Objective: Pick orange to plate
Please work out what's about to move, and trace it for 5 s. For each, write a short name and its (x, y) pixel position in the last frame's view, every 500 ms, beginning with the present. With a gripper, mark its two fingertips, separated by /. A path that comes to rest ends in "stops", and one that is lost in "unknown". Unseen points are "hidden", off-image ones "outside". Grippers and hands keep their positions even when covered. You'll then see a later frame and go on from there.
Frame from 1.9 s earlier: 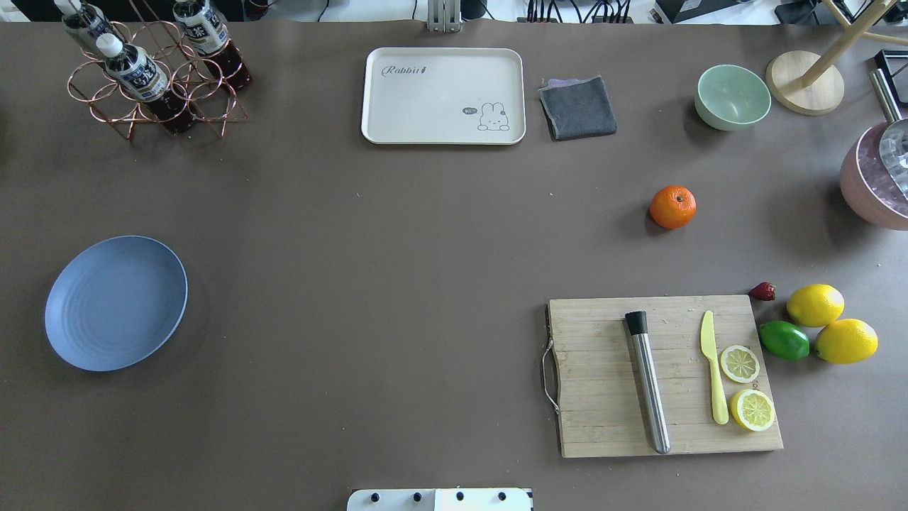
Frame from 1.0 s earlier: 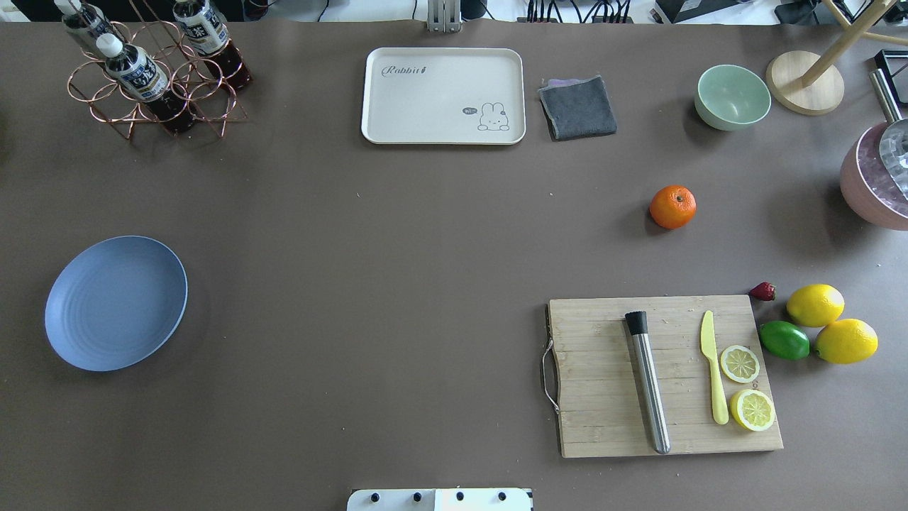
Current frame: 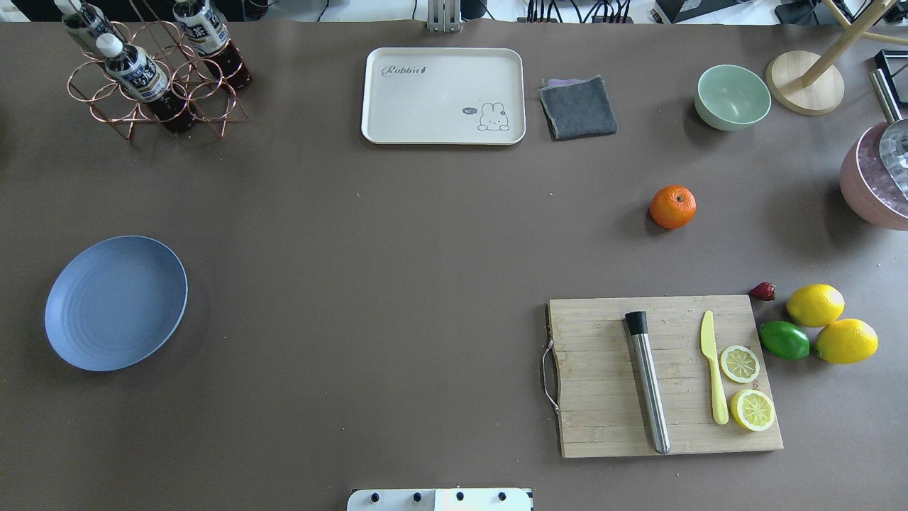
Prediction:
blue plate: (116, 302) (116, 302) (116, 302) (116, 302) (116, 302) (116, 302) (116, 302) (152, 270) (248, 216) (321, 225) (454, 258)
robot's left gripper: outside outside outside outside/(33, 263) (35, 280)/(71, 284) (54, 290)/(85, 296) (73, 298)/(86, 300) (95, 279)/(97, 279) (197, 223)/(199, 222) (335, 242)/(338, 241) (395, 267)/(398, 266)
robot's right gripper: outside outside (853, 180)/outside (766, 186)/(824, 189) (752, 190)/(809, 192) stops

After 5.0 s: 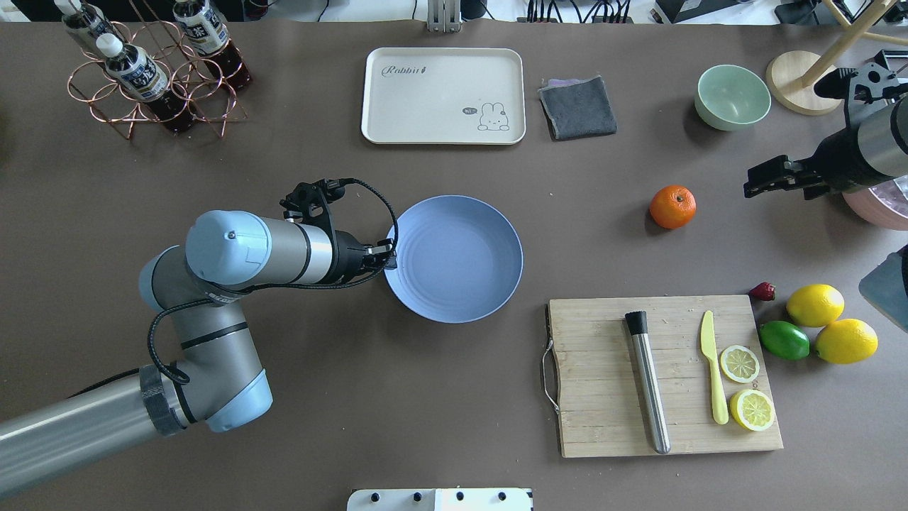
orange: (672, 207) (672, 207) (672, 207) (672, 207) (672, 207) (672, 207) (672, 207) (672, 207) (672, 207) (669, 207) (636, 204)
robot's left gripper: (395, 266)/(398, 265) (377, 255)/(390, 251) (231, 217)/(271, 209) (20, 190)/(59, 199) outside outside outside outside outside outside outside
robot's right gripper: (749, 191)/(806, 192) (748, 191)/(805, 192) (749, 191)/(806, 193) (750, 192)/(807, 193) (750, 193)/(807, 194) (737, 194)/(793, 195) (679, 184)/(731, 185) (655, 187)/(704, 187) (646, 201)/(694, 200) (643, 208)/(688, 206) (628, 200)/(667, 199)

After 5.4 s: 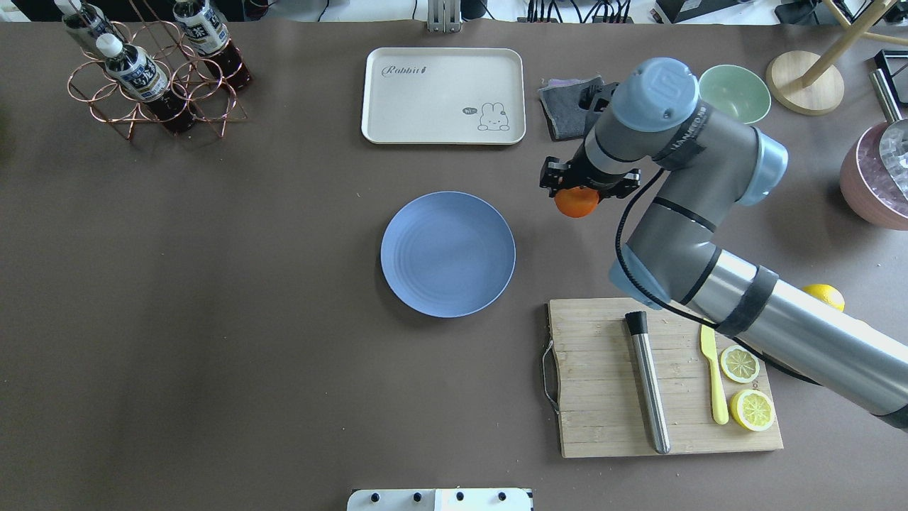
orange: (576, 196) (523, 220) (471, 244) (445, 255) stops
robot's right gripper: (553, 193)/(593, 199) (462, 221)/(501, 234) (435, 245)/(472, 259) (427, 244)/(472, 260) (428, 202)/(480, 218) (569, 133)/(630, 140) (799, 133)/(861, 123) outside outside outside outside

